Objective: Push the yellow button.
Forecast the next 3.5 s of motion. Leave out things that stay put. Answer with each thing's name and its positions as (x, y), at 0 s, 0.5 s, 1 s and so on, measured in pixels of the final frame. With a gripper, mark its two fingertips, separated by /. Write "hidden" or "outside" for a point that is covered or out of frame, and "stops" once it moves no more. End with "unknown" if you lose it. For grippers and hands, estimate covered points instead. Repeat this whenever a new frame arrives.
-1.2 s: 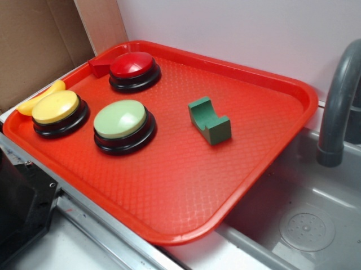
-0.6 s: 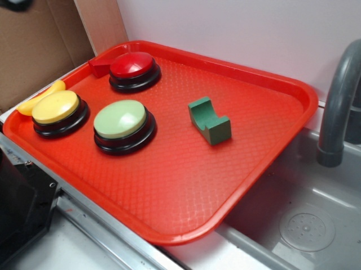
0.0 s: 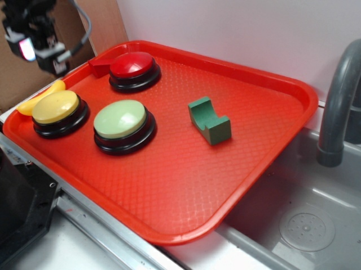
robot's right gripper: (33, 60)/(59, 73) (40, 96)/(63, 111) (49, 98)/(74, 112) (28, 72)/(54, 84) (24, 62)/(49, 73) (10, 49)/(38, 59) (1, 41)/(30, 49) outside/(24, 43)

